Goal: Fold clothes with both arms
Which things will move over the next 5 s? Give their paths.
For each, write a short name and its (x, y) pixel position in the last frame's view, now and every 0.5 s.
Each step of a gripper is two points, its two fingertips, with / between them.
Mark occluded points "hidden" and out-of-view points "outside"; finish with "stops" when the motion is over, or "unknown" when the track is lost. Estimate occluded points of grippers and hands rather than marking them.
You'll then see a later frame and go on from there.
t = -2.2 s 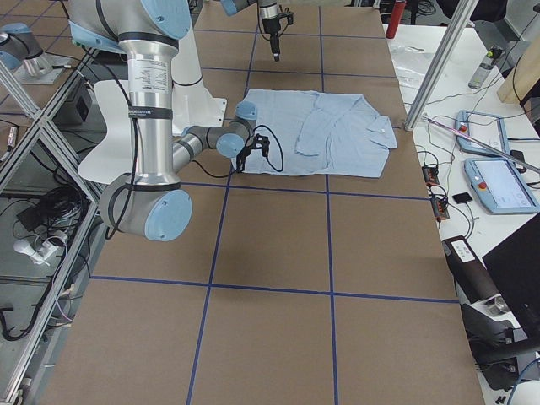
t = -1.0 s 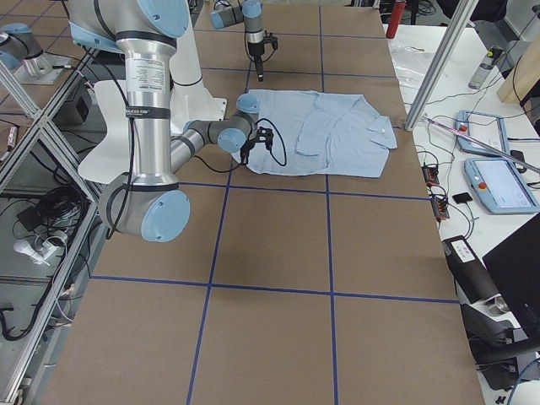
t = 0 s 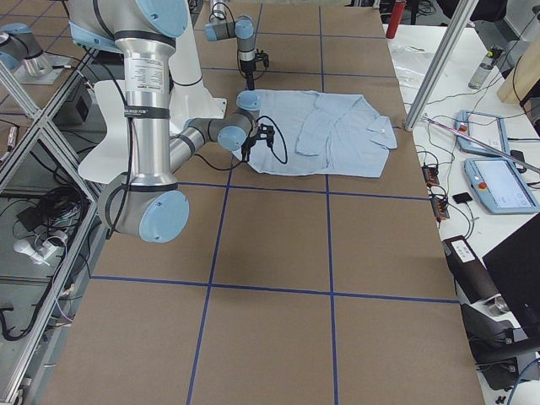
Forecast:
light blue shirt: (314, 133) (314, 133) (314, 133) (315, 132) (319, 130) (321, 126) (314, 124) (317, 125) (320, 127) (324, 128) (329, 130)
robot's left gripper: (250, 89)/(252, 96) (251, 91)/(252, 95) (251, 92)/(251, 92) (251, 87)/(252, 87) (259, 77)/(259, 77) (255, 67)/(255, 67) (249, 61)/(249, 61) (248, 61)/(248, 61) (270, 63)/(270, 63) (292, 61)/(292, 61) (310, 61)/(310, 61)
robot's right gripper: (245, 161)/(245, 161) (245, 161)/(245, 161) (246, 161)/(246, 161) (249, 156)/(249, 156) (258, 146)/(258, 146) (255, 133)/(255, 134) (242, 122)/(242, 122) (249, 120)/(249, 120) (275, 125)/(275, 125) (303, 127)/(303, 127) (328, 128)/(328, 129)

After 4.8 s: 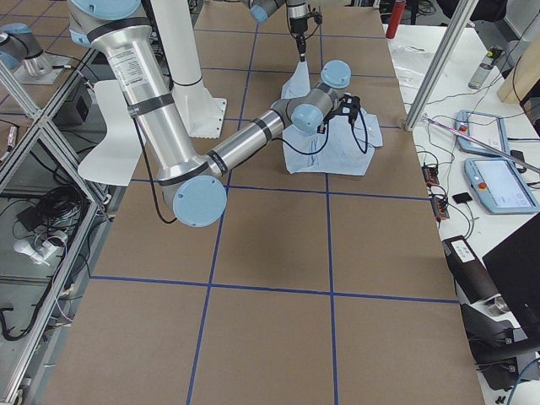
robot's left gripper: (302, 62)/(302, 62) (323, 62)/(323, 63) (336, 71)/(336, 71) (343, 77)/(343, 77) (345, 79)/(345, 79) (346, 79)/(346, 80) (345, 76)/(349, 79) (343, 72)/(349, 76) stops
robot's right gripper: (320, 128)/(320, 128) (339, 132)/(339, 133) (353, 138)/(353, 138) (358, 148)/(358, 148) (358, 151)/(358, 151) (359, 151)/(359, 151) (358, 148)/(356, 161) (332, 150)/(330, 168) (316, 157)/(314, 174) (313, 161)/(311, 174) (311, 166)/(310, 172)

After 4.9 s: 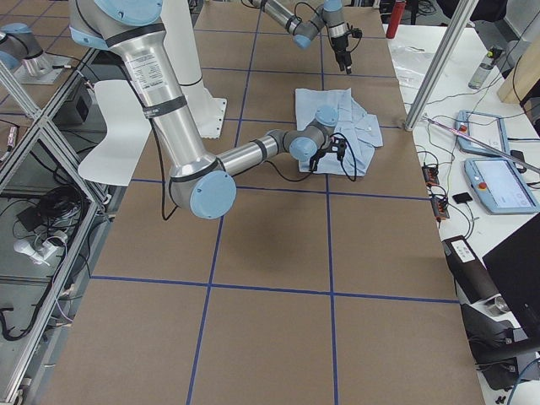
light blue shirt: (336, 133) (336, 133) (336, 133) (335, 134) (334, 134) (333, 134) (333, 134) (333, 134) (325, 141) (308, 148) (283, 155)
robot's right gripper: (311, 165)/(310, 172) (311, 169)/(311, 169) (305, 170)/(305, 170) (297, 169)/(297, 169) (298, 161)/(297, 169) (297, 159)/(297, 176) (298, 162)/(298, 174) (299, 168)/(299, 168) (290, 170)/(290, 170) (261, 170)/(261, 170) (222, 156)/(222, 156)

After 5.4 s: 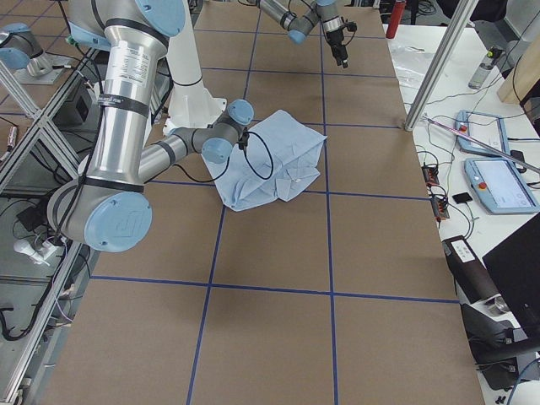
robot's left gripper: (339, 66)/(345, 69) (339, 66)/(344, 69) (329, 75)/(335, 76) (303, 86)/(311, 88) (283, 97)/(293, 101) (280, 106)/(290, 111) (280, 111)/(290, 116) (280, 110)/(290, 116) stops
robot's right gripper: (203, 149)/(203, 149) (214, 136)/(215, 148) (256, 127)/(258, 149) (272, 139)/(274, 161) (276, 147)/(278, 168) stops

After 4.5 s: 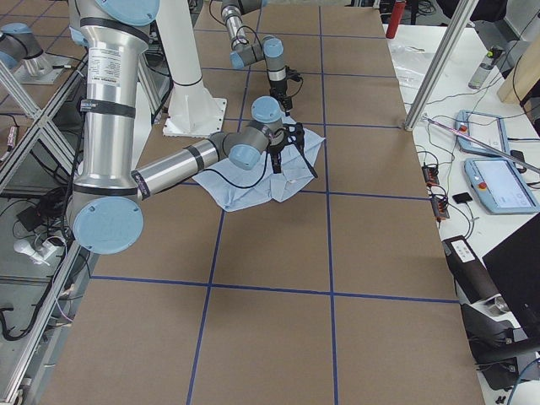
light blue shirt: (259, 161) (259, 161) (259, 161) (266, 158) (274, 153) (284, 148) (297, 142) (310, 135) stops
robot's left gripper: (278, 111)/(287, 116) (279, 112)/(286, 117) (280, 114)/(281, 114) (281, 113)/(281, 113) (297, 107)/(297, 107) (321, 103)/(322, 103) (348, 99)/(349, 99) (361, 98)/(361, 97) (363, 98)/(364, 98) (360, 97)/(366, 97) (352, 90)/(361, 92)
robot's right gripper: (277, 149)/(279, 170) (277, 150)/(278, 171) (277, 150)/(278, 171) (277, 150)/(279, 171) (278, 150)/(280, 171) (279, 150)/(281, 172) (281, 149)/(282, 171) (285, 147)/(286, 169) (286, 145)/(288, 167) (288, 143)/(289, 166) (286, 137)/(289, 158)

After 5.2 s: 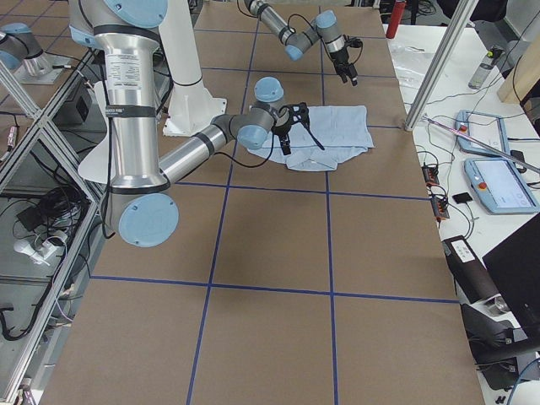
robot's left gripper: (345, 83)/(354, 85) (326, 66)/(333, 68) (318, 58)/(325, 61) stops
robot's right gripper: (285, 133)/(289, 152) (279, 119)/(283, 134) (268, 125)/(274, 136) (265, 132)/(272, 142) (264, 134)/(271, 144) (262, 137)/(270, 146) (262, 139)/(270, 149) (269, 148)/(277, 157) (273, 163)/(282, 173) (284, 139)/(294, 149) (299, 130)/(309, 140)

